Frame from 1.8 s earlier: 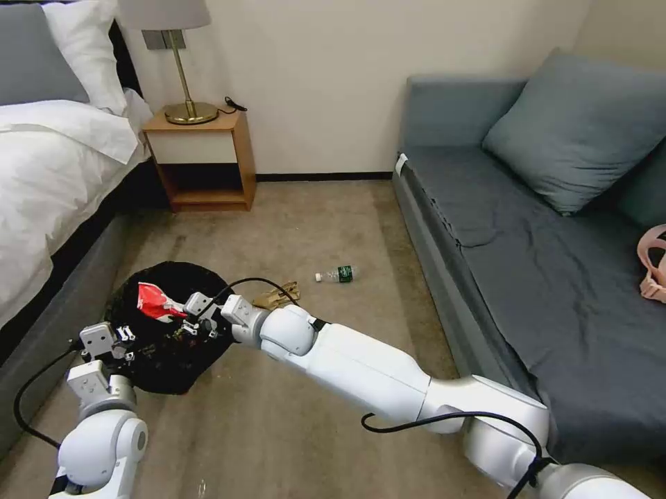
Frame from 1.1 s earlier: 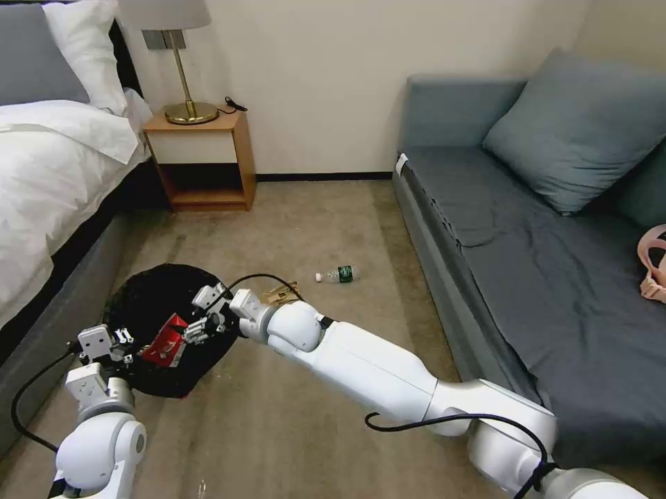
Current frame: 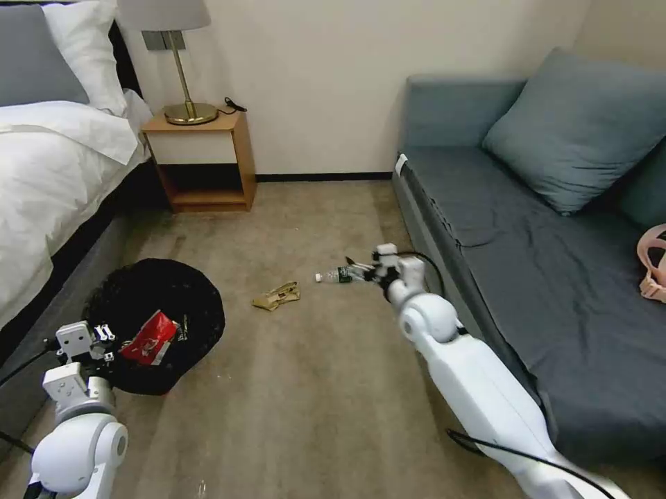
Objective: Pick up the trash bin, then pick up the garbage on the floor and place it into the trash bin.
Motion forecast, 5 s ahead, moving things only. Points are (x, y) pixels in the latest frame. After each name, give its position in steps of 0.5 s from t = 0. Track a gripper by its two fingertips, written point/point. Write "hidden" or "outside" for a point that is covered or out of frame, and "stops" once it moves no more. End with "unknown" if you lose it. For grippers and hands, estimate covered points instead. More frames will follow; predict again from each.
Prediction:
trash bin with black liner: (154, 325) (153, 328) (155, 332) (157, 336) stops
red snack wrapper: (151, 339) (150, 341) (153, 344) (155, 349) stops
crumpled brown paper: (277, 296) (277, 296) (277, 296) (277, 296) (277, 296) (277, 296) (275, 302) (274, 310) (272, 319) (270, 331) (267, 346)
plastic bottle with green label: (337, 274) (337, 274) (337, 274) (337, 275) (337, 275) (337, 275) (336, 280) (337, 288) (337, 295) (338, 305) (339, 318)
robot's left gripper: (93, 316)/(96, 315) (93, 320)/(95, 319) (96, 322)/(98, 321) (99, 328)/(102, 327) stops
robot's right gripper: (383, 253)/(348, 259) (405, 297)/(370, 298) (409, 310)/(375, 311) (410, 314)/(376, 315) (410, 313)/(377, 314) (410, 315)/(378, 316) (410, 317)/(377, 318) (409, 318)/(376, 319) (404, 319)/(371, 321) stops

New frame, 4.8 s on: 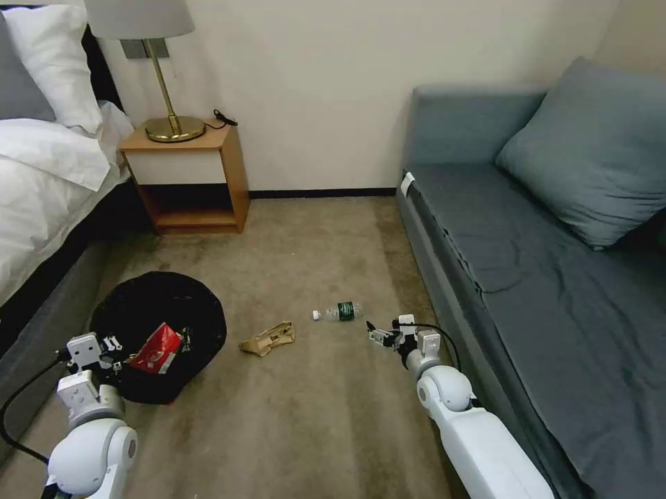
crumpled brown paper: (268, 339) (266, 356) (263, 373) (260, 393) (258, 414) (255, 425) stops
plastic bottle with green label: (338, 312) (339, 327) (340, 342) (341, 360) (342, 377) (342, 387) (342, 387) hidden hidden hidden (342, 387)
robot's right gripper: (401, 320)/(369, 324) (402, 322)/(369, 326) (400, 323)/(368, 328) (399, 324)/(367, 329) (396, 324)/(364, 330) (389, 320)/(358, 327) (363, 293)/(333, 304) (311, 292)/(281, 309) (269, 341)/(240, 368) (250, 392)/(224, 427) (257, 412)/(233, 450)

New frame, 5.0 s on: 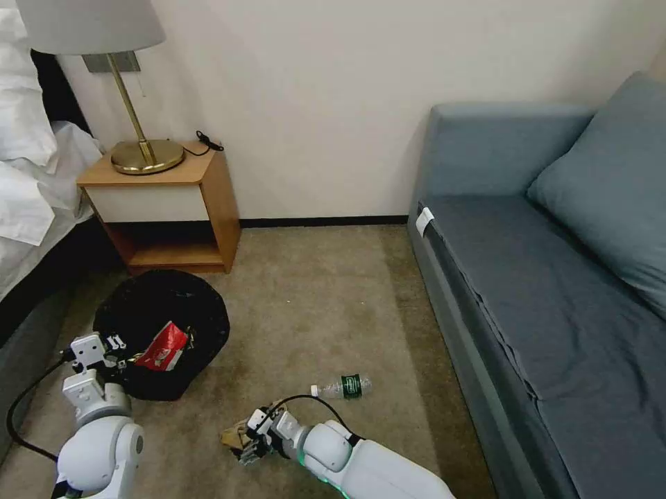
crumpled brown paper: (255, 425) (255, 425) (254, 426) (253, 428) (259, 404) (268, 362) (278, 319) (255, 290) (211, 270) (167, 249) (159, 291)
robot's right gripper: (257, 412)/(233, 450) (266, 409)/(243, 446) (271, 406)/(250, 441) (269, 416)/(258, 435) (264, 426)/(264, 426) (268, 406)/(268, 406) (281, 337)/(281, 337) (289, 266)/(289, 266) (260, 218)/(260, 218) (196, 218)/(195, 218) (162, 284)/(162, 284)

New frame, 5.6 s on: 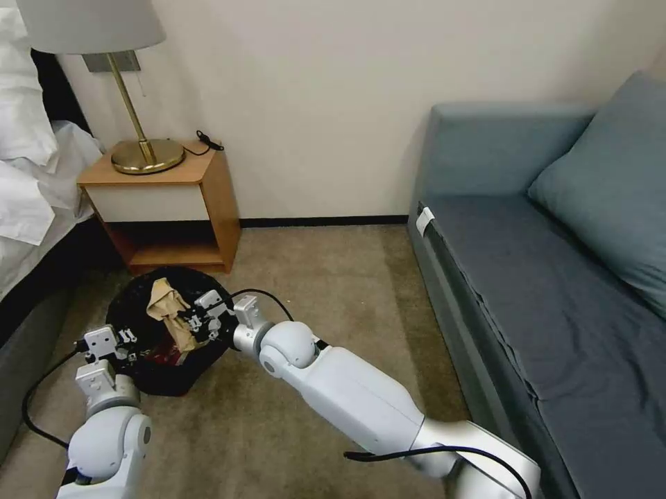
trash bin with black liner: (171, 330) (169, 331) (168, 332) (166, 333) (167, 333) (167, 335) (168, 337) (169, 340) stops
crumpled brown paper: (173, 315) (170, 324) (168, 334) (165, 343) (166, 344) (166, 345) (167, 347) (168, 350) stops
robot's right gripper: (181, 315)/(180, 315) (194, 306)/(176, 319) (222, 271)/(187, 294) (268, 248)/(236, 267) (314, 269)/(285, 287) (325, 308)/(300, 331) (352, 344)/(332, 373) (354, 365)/(335, 396) (347, 375)/(330, 407) (343, 377)/(329, 406) (335, 387)/(329, 398)

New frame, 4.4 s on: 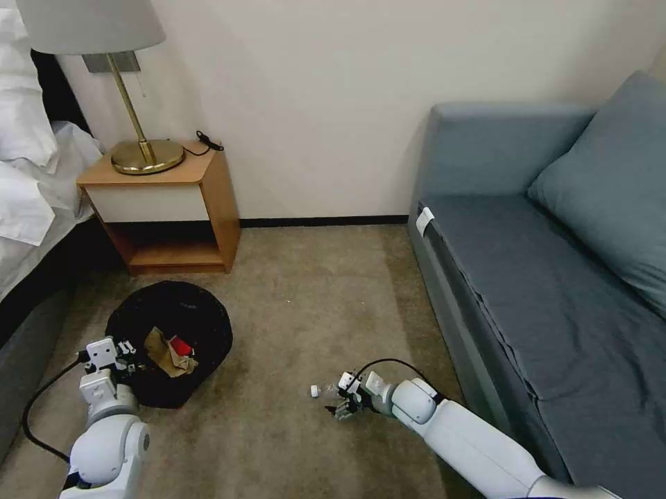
red snack wrapper: (172, 352) (172, 352) (173, 352) (173, 350) (176, 351) (179, 350) (178, 348) (180, 347) (183, 346) stops
plastic bottle with green label: (342, 387) (341, 390) (340, 392) (341, 386) (342, 332) (337, 286) (265, 268) (217, 278) (185, 307) (178, 322) (177, 334)
robot's left gripper: (115, 334)/(117, 333) (113, 332)/(116, 331) (115, 332)/(118, 331) (116, 331)/(119, 331) (120, 332)/(123, 332) (124, 332)/(127, 332) (122, 329)/(125, 329) (121, 327)/(124, 326) (128, 328)/(130, 328) stops
robot's right gripper: (344, 377)/(328, 408) (335, 386)/(329, 400) (334, 394)/(333, 396) (337, 386)/(335, 388) (339, 327)/(338, 329) (331, 279)/(330, 280) (272, 256)/(270, 257) (206, 273)/(204, 274) (188, 308)/(186, 309) (197, 315)/(183, 327) (214, 305)/(184, 332)

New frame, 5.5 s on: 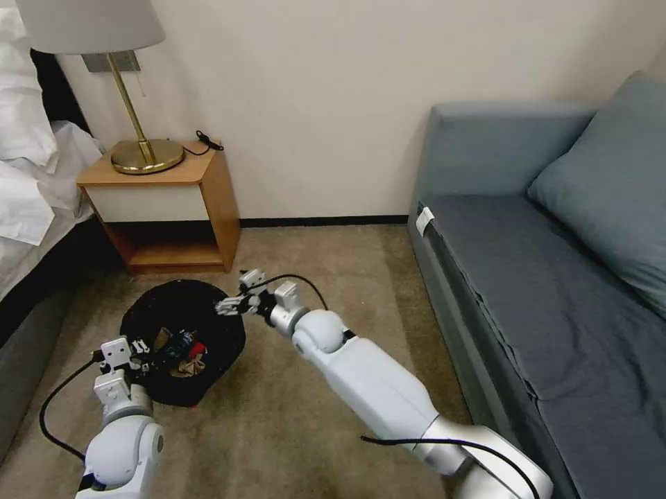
trash bin with black liner: (182, 342) (181, 341) (179, 338) (177, 330) (170, 331) (156, 349) stops
red snack wrapper: (187, 351) (187, 351) (188, 347) (192, 339) (197, 338) (185, 356) hidden hidden hidden hidden hidden
crumpled brown paper: (178, 352) (177, 352) (177, 348) (179, 342) (181, 345) (167, 361) (159, 367) (157, 365) (157, 365) hidden hidden
plastic bottle with green label: (176, 346) (175, 346) (175, 342) (176, 336) (173, 341) (147, 367) hidden hidden hidden hidden hidden
robot's left gripper: (129, 333)/(132, 332) (127, 333)/(130, 333) (126, 331)/(128, 330) (122, 325)/(124, 324) (118, 345)/(119, 343) (104, 369)/(106, 367) (97, 385)/(108, 370) (85, 393)/(112, 357) (52, 384)/(89, 344) (43, 311)/(102, 290) (157, 288)/(205, 283)
robot's right gripper: (244, 272)/(210, 294) (302, 253)/(270, 265) (349, 264)/(318, 273) (371, 273)/(340, 280) (386, 280)/(355, 286) (389, 284)/(358, 289) (386, 294)/(355, 300) (390, 297)/(359, 303) (397, 298)/(366, 304) (401, 288)/(369, 291) (397, 277)/(366, 274)

